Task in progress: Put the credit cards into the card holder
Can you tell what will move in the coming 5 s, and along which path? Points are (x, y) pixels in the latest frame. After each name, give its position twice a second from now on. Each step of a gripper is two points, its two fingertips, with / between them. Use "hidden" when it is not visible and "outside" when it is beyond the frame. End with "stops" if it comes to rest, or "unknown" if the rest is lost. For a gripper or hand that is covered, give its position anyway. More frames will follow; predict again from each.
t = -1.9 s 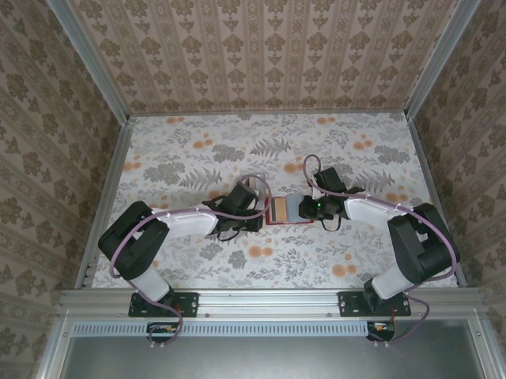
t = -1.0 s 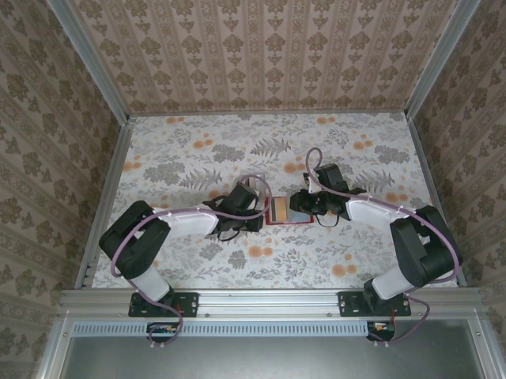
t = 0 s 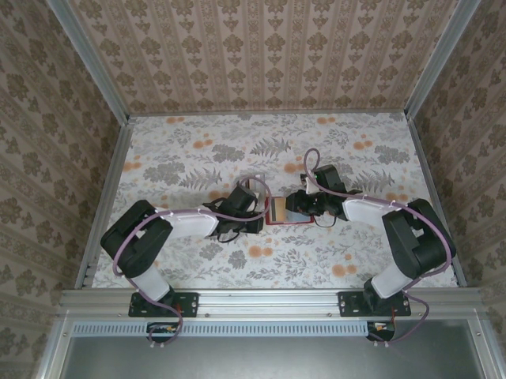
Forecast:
robot's left gripper: (259, 224)/(260, 224) (259, 224)/(261, 225) (259, 224)/(261, 224) (259, 224)/(261, 224) (259, 225)/(260, 225) (235, 208)/(242, 208) (193, 210)/(208, 205) (192, 217)/(207, 211) (193, 219)/(208, 212) stops
robot's right gripper: (284, 205)/(289, 207) (284, 209)/(295, 212) (283, 206)/(297, 210) (283, 202)/(299, 206) (302, 202)/(321, 207) (298, 194)/(317, 196) (256, 183)/(272, 181) (244, 186)/(259, 184) (236, 188)/(251, 189) (238, 189)/(247, 191) (240, 186)/(245, 187)

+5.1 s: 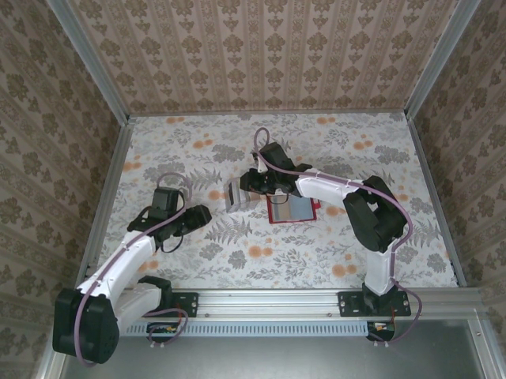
blue credit card: hidden (247, 187) (276, 197) (295, 203) (296, 205) (293, 206) (291, 207) (287, 209) (281, 210) (274, 211) (274, 213)
robot's left gripper: (193, 222)/(207, 216) (196, 224)/(208, 218) (224, 213)/(238, 212) (247, 213)/(261, 215) (253, 217)/(266, 219) (259, 219)/(268, 221) (260, 219)/(265, 220) (259, 218)/(263, 219) (259, 218)/(263, 219) (259, 218)/(262, 218) (255, 218)/(257, 218)
robot's right gripper: (240, 186)/(245, 187) (250, 187)/(250, 187) (287, 186)/(287, 186) (302, 202)/(302, 202) (301, 205)/(301, 205) (300, 205)/(300, 205) (297, 208)/(298, 208) (293, 210)/(293, 210) (289, 208)/(289, 208) (277, 210)/(278, 210) (279, 210)/(286, 212)

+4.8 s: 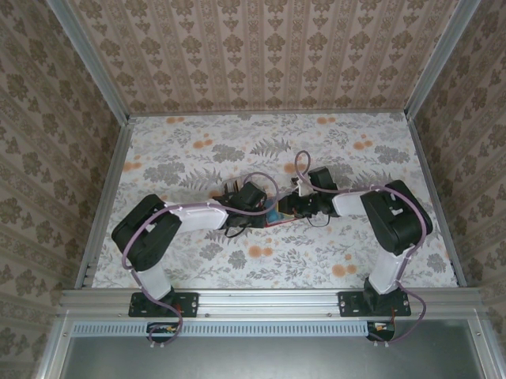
clear plastic card stand: (238, 193) (238, 193) (238, 193) (238, 193) (238, 193) (238, 193) (238, 193) (238, 193) (238, 193) (235, 194) (229, 197)
robot's left gripper: (258, 218)/(261, 218) (254, 219)/(257, 219) (253, 221)/(256, 222) (254, 221)/(256, 222) (252, 220)/(255, 221) (237, 215)/(240, 215) (203, 211)/(214, 208) (191, 222)/(208, 217) stops
robot's right gripper: (276, 209)/(280, 211) (288, 207)/(299, 209) (293, 210)/(306, 211) (289, 211)/(297, 212) (281, 209)/(288, 210) (265, 220)/(274, 220) (254, 193)/(265, 192) (233, 192)/(248, 189) (230, 191)/(245, 188) (224, 196)/(238, 193) (221, 197)/(233, 196)

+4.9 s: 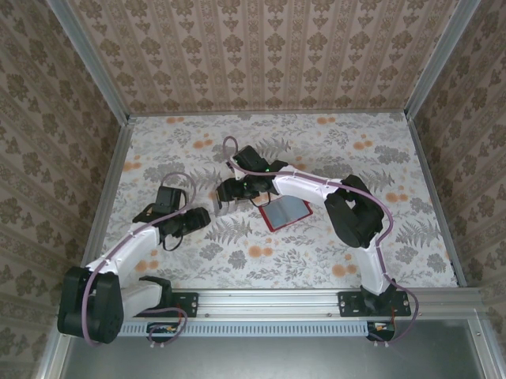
red card holder: (285, 211) (285, 211) (285, 211) (285, 211) (285, 211) (281, 214) (278, 217) (275, 217) (274, 217) stops
clear plastic card stand: (230, 197) (223, 198) (219, 199) stops
orange credit card: hidden hidden (226, 191) (251, 188) (285, 190) (284, 204) (283, 212) (280, 211) (278, 212) (276, 216) (270, 216)
robot's left gripper: (191, 226)/(206, 219) (191, 227)/(206, 221) (193, 227)/(207, 221) (199, 217)/(212, 214) (229, 223)/(242, 223) (246, 223)/(259, 223) (250, 221)/(256, 221) (247, 218)/(251, 218) (247, 217)/(249, 217) stops
robot's right gripper: (221, 197)/(234, 196) (224, 196)/(227, 196) (228, 193)/(229, 193) (254, 188)/(255, 188) (291, 189)/(291, 189) (293, 204)/(293, 204) (289, 213)/(289, 213) (287, 209)/(287, 209) (285, 213)/(285, 213) (283, 217)/(283, 217) (278, 216)/(278, 216)

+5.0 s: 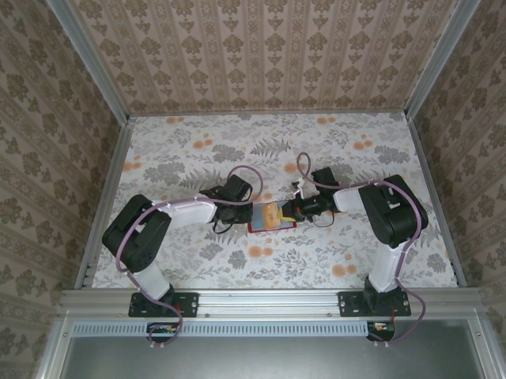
orange credit card: (270, 216) (266, 216) (261, 216) (258, 217) (259, 219) (260, 219) (261, 219) (261, 219) hidden hidden hidden
robot's left gripper: (246, 216)/(246, 216) (246, 216)/(246, 216) (246, 216)/(246, 216) (244, 218)/(245, 218) (244, 220)/(250, 220) (240, 228)/(254, 228) (244, 226)/(257, 226) (247, 224)/(256, 224) (251, 219)/(260, 220) (270, 215)/(279, 215) (272, 216)/(281, 217)
robot's right gripper: (278, 216)/(278, 216) (275, 216)/(275, 216) (265, 219)/(265, 219) (262, 218)/(267, 220) (283, 208)/(295, 208) (285, 212)/(299, 210) (293, 210)/(295, 209) (288, 213)/(288, 213) (283, 216)/(283, 216) (281, 216)/(282, 216) (292, 214)/(295, 215)

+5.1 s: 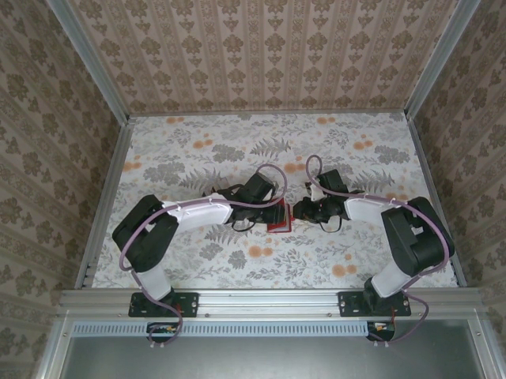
robot's left gripper: (272, 216)/(281, 217) (271, 217)/(279, 218) (271, 219)/(279, 220) (272, 219)/(278, 220) (272, 219)/(278, 219) (267, 219)/(272, 220) (268, 220)/(273, 220) (269, 220)/(273, 220) (269, 220)/(274, 220) (269, 220)/(273, 220) (262, 221)/(268, 222)
robot's right gripper: (293, 215)/(297, 216) (294, 215)/(302, 217) (294, 213)/(302, 216) (296, 214)/(301, 215) (299, 213)/(299, 213) (296, 211)/(297, 211) (289, 212)/(290, 212) (286, 213)/(287, 214) (286, 215)/(286, 215) stops

